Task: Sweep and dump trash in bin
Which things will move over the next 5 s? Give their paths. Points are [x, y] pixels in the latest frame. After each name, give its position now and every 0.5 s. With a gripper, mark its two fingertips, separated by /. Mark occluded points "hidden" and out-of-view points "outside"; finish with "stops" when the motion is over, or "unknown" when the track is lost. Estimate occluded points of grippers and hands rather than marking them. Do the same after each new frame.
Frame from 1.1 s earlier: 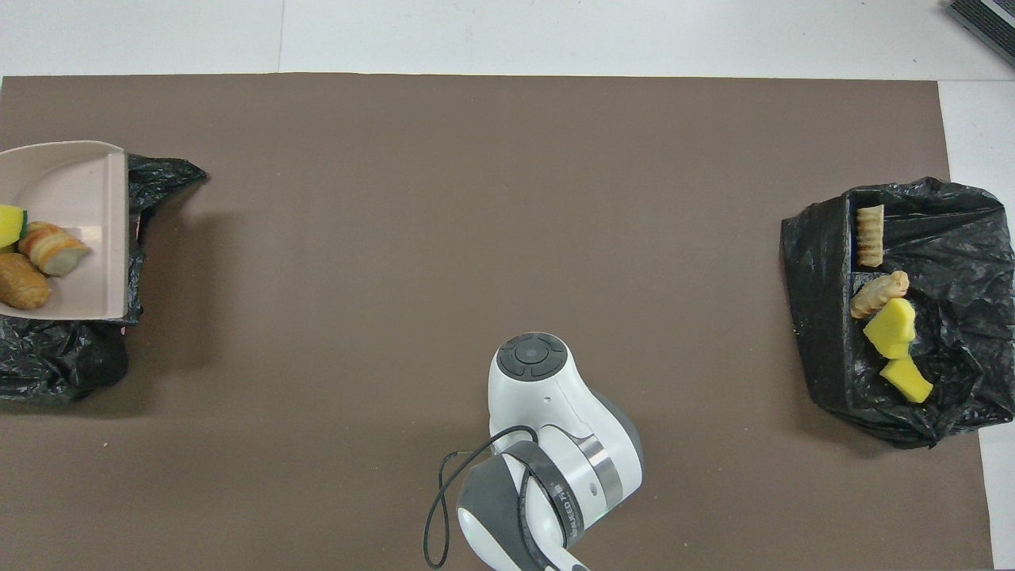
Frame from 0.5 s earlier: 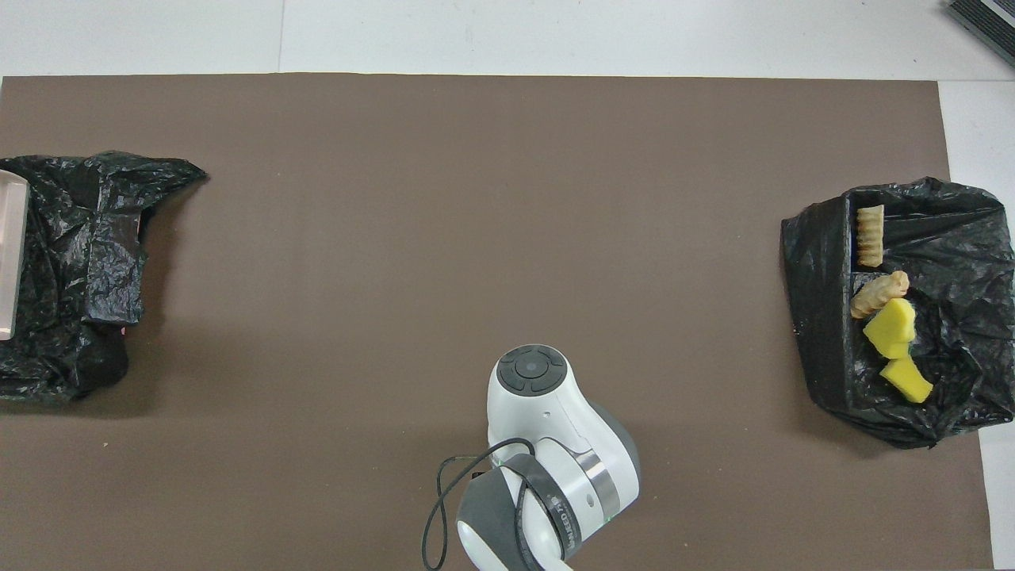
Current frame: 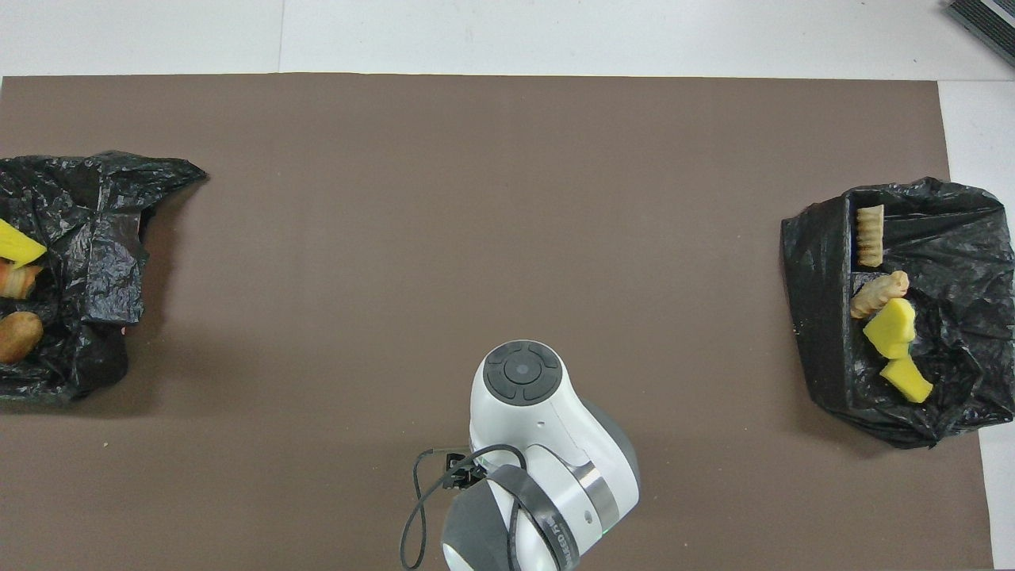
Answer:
beige dustpan: hidden hidden [60, 241] [102, 245] [196, 241] [316, 233] [441, 233] [495, 226] [502, 223] stops
robot's left gripper: outside outside outside [24, 304]/[9, 284] [178, 309]/[157, 297] [320, 315]/[298, 309] [441, 312]/[420, 309] [509, 288]/[489, 288] [522, 278]/[478, 279] [455, 213]/[392, 219] [333, 168]/[266, 170]
robot's right gripper: [530, 487]/[468, 490] [604, 393]/[537, 396] [674, 312]/[602, 314] [826, 270]/[741, 267] outside/[924, 278] outside/[924, 283] [1005, 306]/[913, 310] [1005, 306]/[913, 310] [1001, 306]/[909, 310] [1000, 305]/[908, 309] [1005, 299]/[912, 303]

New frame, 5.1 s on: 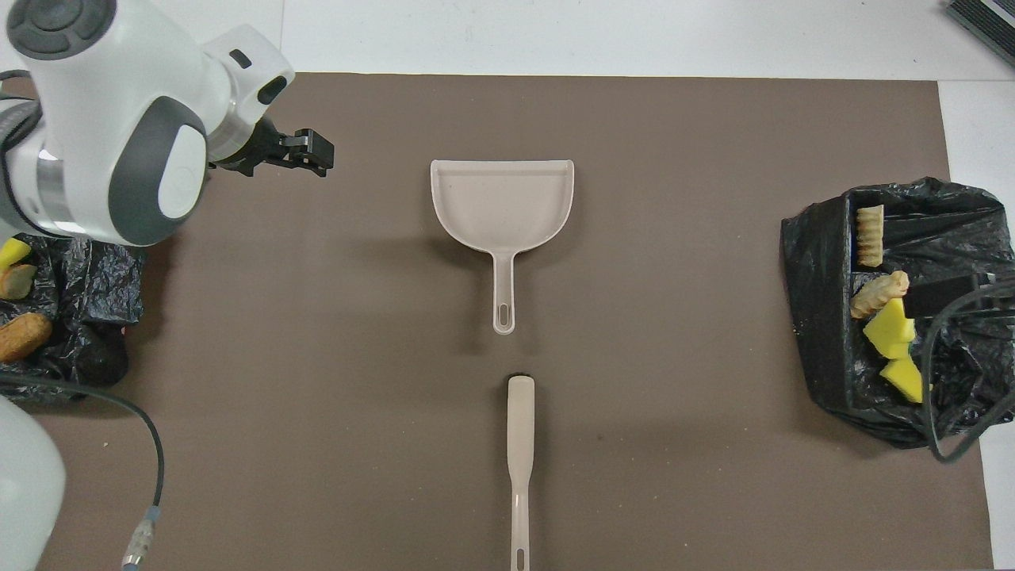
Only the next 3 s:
robot's left gripper: [316, 166]/[248, 166] [193, 175]/[121, 167] [136, 201]/[60, 195] [82, 237]/outside [82, 267]/outside [82, 277]/outside [85, 278]/outside

